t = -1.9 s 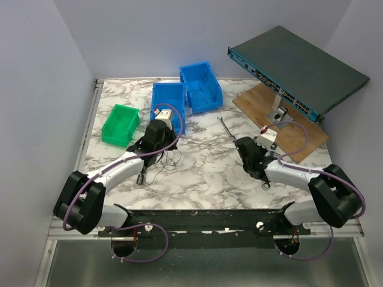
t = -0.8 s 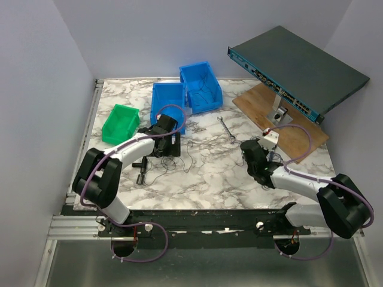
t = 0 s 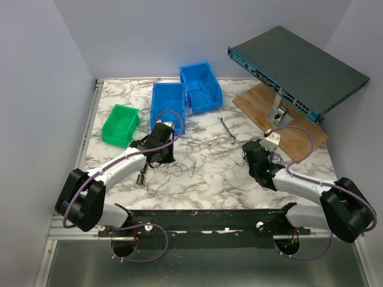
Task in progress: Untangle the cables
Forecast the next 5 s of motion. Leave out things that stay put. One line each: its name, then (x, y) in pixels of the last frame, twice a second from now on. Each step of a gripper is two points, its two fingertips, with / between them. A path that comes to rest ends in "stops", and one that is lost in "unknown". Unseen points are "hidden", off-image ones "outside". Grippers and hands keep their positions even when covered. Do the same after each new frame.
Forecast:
thin black cable: (171, 169) (187, 139) (197, 109) (196, 114) (195, 115) (195, 116) (195, 116) (196, 116) (199, 107) (201, 98) (201, 96)
robot's left gripper: (172, 159)/(173, 159) (191, 111)/(191, 111) (201, 69)/(201, 69) (189, 79)/(204, 76) (179, 79)/(199, 78) (157, 138)/(176, 138) (149, 147)/(168, 148) stops
robot's right gripper: (251, 149)/(252, 149) (251, 148)/(252, 148) (242, 145)/(255, 149) (242, 144)/(254, 147) (233, 145)/(245, 146) (208, 136)/(219, 137) (197, 138)/(206, 140) (193, 129)/(195, 130) (200, 113)/(200, 113) (205, 75)/(205, 75) (198, 88)/(206, 87)

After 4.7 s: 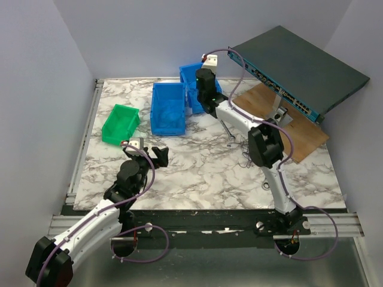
thin purple cable: (259, 154) (259, 154) (259, 154) (259, 154) (254, 156) (235, 162) (226, 163) (217, 165) (211, 163) (225, 151) (236, 146)
thin black cable: (254, 154) (254, 154) (254, 154) (254, 154) (249, 155) (229, 163) (220, 165) (211, 167) (200, 166) (182, 154) (179, 151)
tangled bundle of thin dark cables: (256, 154) (256, 154) (256, 154) (256, 154) (251, 156) (230, 163) (220, 165) (211, 167) (198, 166) (176, 154) (173, 151)
robot's left gripper: (148, 147)/(167, 147) (149, 146)/(168, 147) (162, 146)/(181, 151) (178, 147)/(194, 156) (178, 146)/(194, 155) (177, 145)/(193, 154) (184, 148)/(199, 156) (195, 158)/(201, 161) (184, 154)/(185, 154) (149, 146)/(149, 146) (154, 146)/(155, 146)
robot's right gripper: (205, 76)/(205, 76) (194, 90)/(207, 89) (213, 115)/(231, 116) (240, 149)/(257, 152) (247, 160)/(247, 161) (203, 165)/(214, 163) (210, 159)/(228, 158) (229, 166)/(242, 167) (246, 158)/(246, 158) (278, 150)/(278, 150) (275, 140)/(275, 140)

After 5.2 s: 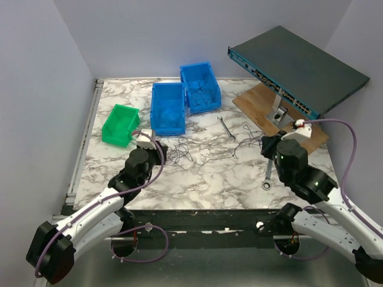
thin purple cable: (239, 145) (223, 141) (229, 127) (212, 148) (206, 157) (206, 157) (221, 153) (253, 147) (280, 144) (312, 143) (316, 142)
thin black cable: (182, 152) (188, 151) (211, 138) (192, 145) (184, 148) (184, 148) (182, 147) (177, 147) (174, 147) stops
tangled bundle of thin dark cables: (177, 151) (183, 148) (207, 140) (187, 145) (180, 147) (180, 147) (177, 147) (170, 147) (166, 147) stops
robot's left gripper: (162, 145)/(167, 146) (185, 150)/(197, 160) (208, 154)/(215, 161) (183, 150)/(183, 150) (180, 148)/(180, 148) (180, 148)/(180, 148) (177, 147)/(177, 148) (155, 145)/(155, 145) (146, 146)/(146, 146) (142, 151)/(143, 151) (151, 147)/(151, 147)
robot's right gripper: (264, 137)/(264, 137) (236, 130)/(236, 130) (238, 118)/(238, 118) (284, 123)/(284, 123) (230, 149)/(250, 150) (211, 163)/(225, 161) (226, 159)/(226, 159) (269, 151)/(269, 151) (295, 149)/(295, 150) (333, 152)/(333, 152) (311, 143)/(311, 143)

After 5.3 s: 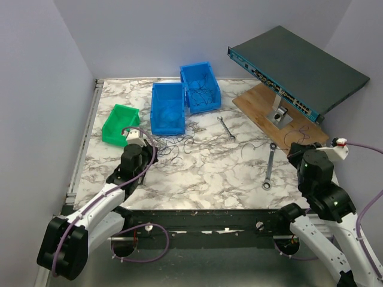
thin purple cable: (284, 139) (254, 127) (199, 112) (145, 98) (126, 107) (122, 124) stops
thin black cable: (174, 145) (175, 146) (175, 147) (176, 149) (177, 149) (177, 149) (177, 149) (182, 148) (191, 147) (222, 155) (251, 171)
tangled bundle of thin dark cables: (168, 146) (168, 147) (168, 149) (168, 151) (168, 151) (168, 151) (168, 151) (170, 150) (174, 148) (201, 159) (245, 181)
robot's left gripper: (156, 147)/(156, 147) (162, 147)/(163, 147) (146, 146)/(164, 144) (105, 147)/(123, 134) (96, 150)/(117, 138) (102, 149)/(124, 138) (144, 159)/(163, 156) (151, 150)/(168, 150) (155, 145)/(171, 147) (166, 147)/(182, 151) (173, 149)/(189, 154)
robot's right gripper: (295, 144)/(295, 144) (251, 131)/(251, 131) (196, 105)/(196, 105) (147, 94)/(147, 94) (131, 108)/(131, 108) (127, 122)/(140, 115) (186, 134)/(201, 129) (191, 149)/(203, 146) (209, 145)/(209, 145) (255, 132)/(255, 132) (276, 125)/(276, 125)

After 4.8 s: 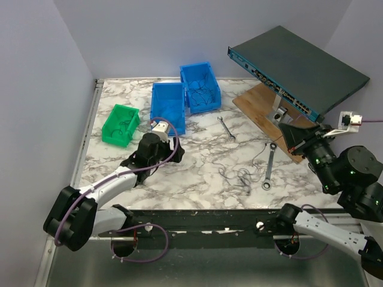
thin black cable: (250, 167) (253, 177) (200, 138) (177, 123) (201, 145) (212, 154) (212, 147) (199, 152) (187, 155) (187, 158) (187, 159)
tangled bundle of thin dark cables: (239, 178) (253, 187) (196, 145) (165, 126) (175, 144) (178, 151) (153, 142) (151, 141) stops
robot's left gripper: (168, 147)/(184, 150) (182, 150)/(196, 158) (178, 148)/(192, 157) (157, 147)/(176, 149) (158, 147)/(177, 148) (173, 153)/(180, 154) (146, 152)/(147, 152) (141, 149)/(141, 149) (146, 146)/(146, 146) stops
robot's right gripper: (280, 123)/(280, 123) (250, 117)/(250, 117) (218, 47)/(218, 47) (221, 119)/(221, 119) (250, 141)/(250, 141) (253, 146)/(253, 146) (305, 139)/(306, 139) (282, 140)/(282, 140) (225, 154)/(244, 150) (190, 162)/(205, 154) (172, 167)/(183, 157)

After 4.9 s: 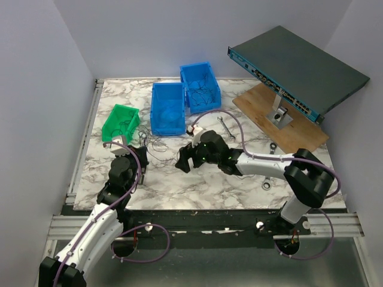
thin black cable: (187, 159) (187, 159) (200, 155) (250, 161) (251, 164) (253, 167) (251, 165) (243, 151) (209, 131) (175, 136) (168, 138)
tangled bundle of thin dark cables: (150, 139) (149, 139) (151, 143) (139, 145) (170, 150) (201, 157) (214, 170) (211, 174) stops
robot's left gripper: (144, 146)/(144, 146) (144, 146)/(144, 146) (142, 147)/(143, 147) (137, 151)/(137, 151) (149, 147)/(149, 147) (195, 157)/(195, 157) (209, 166)/(212, 170) (176, 149)/(193, 157) (139, 147)/(156, 144) (130, 136)/(150, 130) (149, 149)/(167, 153)
robot's right gripper: (175, 166)/(187, 156) (159, 167)/(168, 157) (191, 154)/(191, 154) (243, 144)/(243, 144) (253, 149)/(253, 149) (255, 152)/(274, 163) (262, 160)/(267, 164) (252, 144)/(252, 144) (214, 110)/(214, 110) (166, 121)/(166, 121) (162, 130)/(162, 130)

